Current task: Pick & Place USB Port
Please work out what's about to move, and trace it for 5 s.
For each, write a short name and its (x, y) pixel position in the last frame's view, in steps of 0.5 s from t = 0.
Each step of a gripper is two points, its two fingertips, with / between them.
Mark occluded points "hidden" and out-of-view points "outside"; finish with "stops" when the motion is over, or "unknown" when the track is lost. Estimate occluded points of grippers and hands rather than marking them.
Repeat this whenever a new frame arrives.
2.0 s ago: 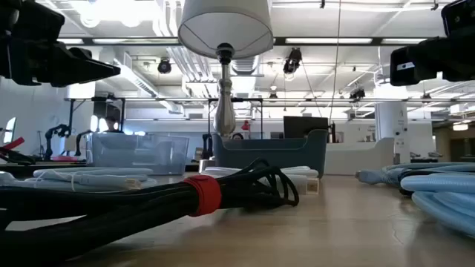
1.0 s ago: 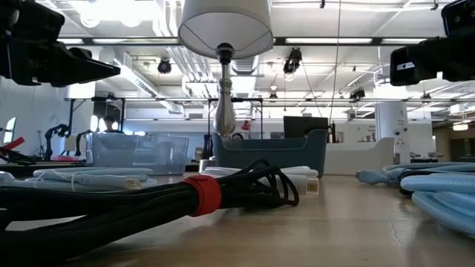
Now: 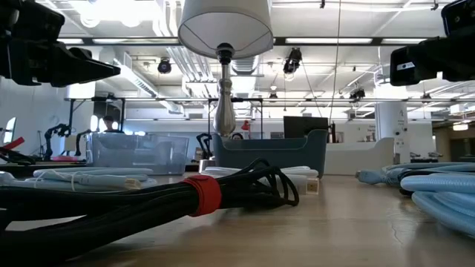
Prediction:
robot's left gripper: (115, 78)/(109, 80) (115, 78)/(109, 81) (115, 78)/(109, 80) (115, 78)/(109, 80) (115, 78)/(109, 80) (115, 78)/(109, 80) (115, 78)/(109, 80) (115, 78)/(109, 80) (115, 39)/(107, 29) (117, 18)/(111, 4) (138, 6)/outside
robot's right gripper: (423, 48)/(410, 52) (421, 48)/(411, 51) (422, 48)/(410, 52) (421, 48)/(411, 51) (422, 48)/(410, 52) (421, 48)/(411, 51) (422, 48)/(410, 52) (420, 40)/(410, 44) (414, 6)/(406, 11) (387, 13)/(376, 23) outside/(365, 1)

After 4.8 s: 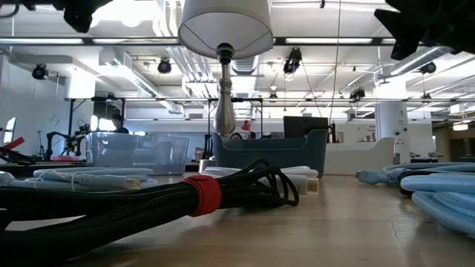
light blue coiled cable: (85, 180) (85, 180) (85, 180) (85, 180) (87, 180) (116, 154) (135, 131) (154, 108) (154, 110) (143, 129) (140, 136)
robot's left gripper: outside (155, 23)/(151, 12) (143, 93)/(134, 80) (102, 163)/(90, 155) (79, 203)/(69, 203) (128, 144)/(127, 142) (173, 76)/(172, 76) (170, 88)/(170, 87) (172, 87)/(172, 85) (157, 116)/(158, 114) (155, 123)/(157, 119)
robot's right gripper: outside/(373, 12) (344, 3)/(338, 13) (308, 45)/(304, 52) (300, 60)/(297, 66) stops

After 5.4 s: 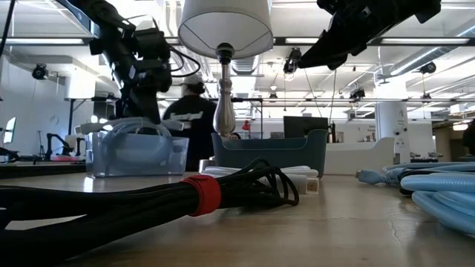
white coiled cable: (260, 179) (260, 179) (260, 179) (260, 179) (260, 179) (260, 179) (259, 178) (254, 125) (249, 82) (252, 87) (262, 126)
robot's left gripper: (152, 130)/(157, 124) (151, 127)/(156, 124) (178, 103)/(180, 96) (205, 69)/(202, 59) (218, 85)/(211, 80) (235, 142)/(222, 144) (228, 192)/(213, 200) (227, 167)/(225, 167) (229, 73)/(227, 73) (254, 91)/(254, 92) (258, 149)/(257, 151)
robot's right gripper: (302, 63)/(299, 66) (302, 62)/(298, 68) (296, 90)/(294, 95) (293, 101)/(292, 106) (295, 99)/(293, 105) (295, 100)/(293, 105) (295, 100)/(293, 105) (295, 100)/(293, 105) (312, 86)/(309, 92) (321, 60)/(318, 67) (323, 69)/(320, 75)

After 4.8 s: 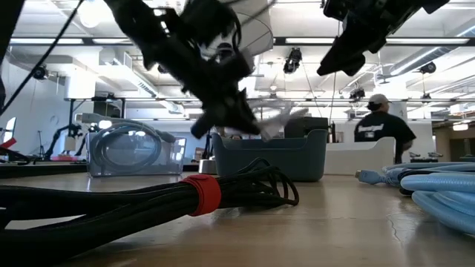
white coiled cable: (261, 119) (264, 138) (264, 144) stops
light blue coiled cable: (429, 175) (429, 175) (429, 175) (429, 175) (429, 175) (429, 175) (429, 175) (428, 175) (425, 172) (407, 157) (372, 118)
robot's left gripper: (257, 131)/(256, 133) (264, 145)/(263, 150) (260, 144)/(258, 152) (261, 140)/(259, 150) (258, 116)/(258, 127) (248, 90)/(249, 97) (246, 91)/(247, 98) (246, 91)/(247, 98) (246, 91)/(247, 99) (248, 93)/(249, 99) (271, 77)/(265, 79)
robot's right gripper: (323, 68)/(320, 74) (323, 69)/(320, 75) (323, 70)/(321, 75) (324, 70)/(321, 76) (329, 75)/(327, 81) (401, 118)/(404, 124) (446, 134)/(441, 143) (447, 160)/(442, 166) (437, 182)/(430, 187) (423, 191)/(421, 192) (382, 114)/(382, 115)

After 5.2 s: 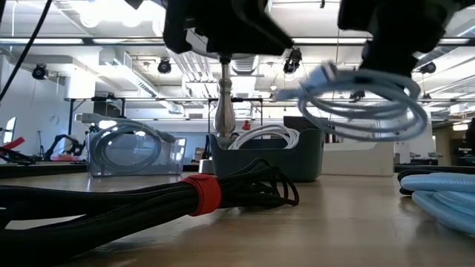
light blue coiled cable: (358, 102) (343, 72) (328, 66) (312, 85) (276, 67) (225, 79) (174, 107) (132, 131) (124, 143) stops
robot's left gripper: (290, 46)/(282, 52) (294, 40)/(289, 52) (294, 37)/(291, 45) (282, 57)/(279, 61) (249, 33)/(247, 37) outside (143, 48)/(144, 51) (131, 105)/(132, 108) (127, 112)/(128, 117) (142, 92)/(144, 99) (177, 69)/(180, 71)
robot's right gripper: (357, 81)/(357, 81) (337, 45)/(337, 45) (325, 23)/(324, 26) (318, 23)/(316, 37) outside/(322, 9) outside/(327, 16) outside/(327, 15) outside/(327, 17) outside/(327, 17) (339, 10)/(333, 28) (424, 56)/(399, 83)

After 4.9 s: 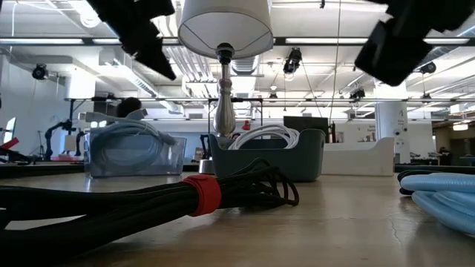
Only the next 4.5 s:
light blue coiled cable: (466, 202) (467, 202) (467, 202) (462, 196) (433, 164) (394, 125) (367, 112) (353, 114) (343, 116) (335, 121)
robot's left gripper: (170, 72)/(173, 76) (185, 64)/(187, 64) (185, 64)/(187, 64) (189, 62)/(191, 58) (236, 55)/(238, 37) (281, 90)/(284, 58) (298, 86)/(301, 52) (290, 110)/(297, 85) (291, 108)/(297, 83) (292, 101)/(294, 94)
robot's right gripper: (399, 43)/(381, 68) (469, 122)/(427, 140) outside/(440, 206) (448, 204)/(425, 204) (402, 160)/(397, 160) (322, 89)/(319, 88) (317, 86)/(314, 86) (317, 88)/(314, 87) (311, 86)/(309, 85) (304, 82)/(302, 81)

